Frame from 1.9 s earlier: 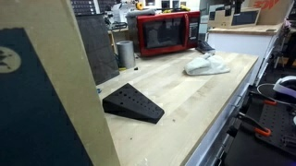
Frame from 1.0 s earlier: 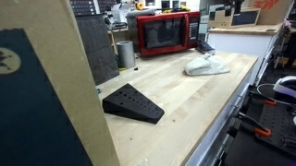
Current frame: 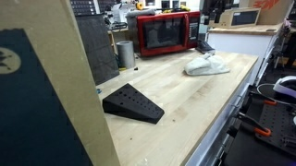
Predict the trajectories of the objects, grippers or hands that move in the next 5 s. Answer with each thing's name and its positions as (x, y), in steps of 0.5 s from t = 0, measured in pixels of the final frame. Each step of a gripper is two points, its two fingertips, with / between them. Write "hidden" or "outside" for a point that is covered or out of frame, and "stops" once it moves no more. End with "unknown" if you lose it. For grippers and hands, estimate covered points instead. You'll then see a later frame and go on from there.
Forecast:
gripper: (216, 23)/(207, 25) (202, 37)/(193, 40) (205, 47)/(196, 50) (209, 52)/(200, 56) (207, 51)/(198, 55) (211, 57)/(201, 60) (211, 62)/(200, 64) (208, 65)/(196, 67) (203, 66)/(195, 67) (198, 67)/(197, 67) (199, 65)/(198, 65)

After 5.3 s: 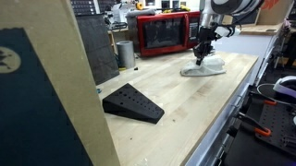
light grey cloth: (204, 67) (204, 66) (202, 65) (201, 64) (199, 64) (196, 64) (189, 66) (186, 69) stops
gripper: (199, 64)/(198, 64) (197, 62)/(196, 62) (195, 59)/(194, 59) (189, 52)/(189, 53) (185, 55)/(185, 55) (172, 48)/(172, 48) (160, 46)/(160, 50) (160, 40)/(159, 50) (181, 44)/(177, 53) (187, 51)/(182, 58) (188, 58)/(182, 65)

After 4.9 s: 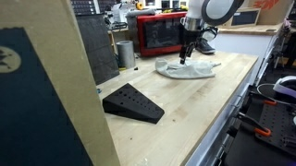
gripper: (188, 57)/(182, 63) (187, 60)/(181, 65) (186, 64)/(180, 67) (182, 66)/(181, 67) (176, 57)/(175, 57) (170, 45)/(169, 45) (170, 39)/(165, 40) (177, 42)/(166, 45) (188, 53)/(176, 55) (195, 58)/(183, 60) (197, 62)/(185, 62)

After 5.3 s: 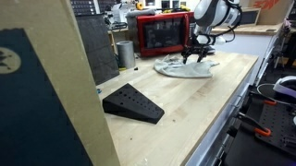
gripper: (198, 63)/(185, 63) (197, 64)/(184, 63) (193, 64)/(181, 64) (189, 64)/(177, 64) (186, 65)/(174, 64) (183, 61)/(170, 59) (182, 58)/(169, 55) (181, 59)/(171, 57) (177, 59)/(174, 58) (176, 56)/(176, 56) (176, 57)/(176, 57)

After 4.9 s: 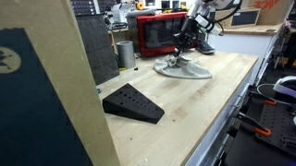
light grey cloth: (182, 68) (178, 72) (174, 77) (179, 92) (179, 94) (179, 95) (179, 95) (179, 95) (179, 95) (179, 94) (178, 89)
gripper: (176, 57)/(176, 57) (175, 61)/(175, 60) (186, 69)/(186, 69) (206, 67)/(205, 62) (197, 57)/(194, 47) (187, 54)/(182, 52) (178, 59)/(174, 62) (171, 60)/(169, 65) (167, 69)/(166, 72) (166, 71)/(166, 72) (168, 63)/(167, 63)

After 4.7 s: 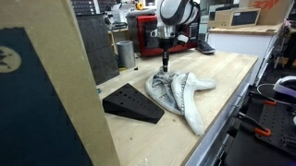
light grey cloth: (179, 94) (178, 83) (178, 65) (178, 71) stops
gripper: (166, 71)/(166, 71) (173, 50)/(173, 50) (184, 32)/(184, 32) (188, 26)/(185, 29) (195, 32)/(190, 38) (204, 51)/(202, 58) (204, 60)/(204, 67) (203, 66)/(204, 73) (202, 71)/(203, 74) (201, 69)/(201, 70) (197, 67)/(197, 67)

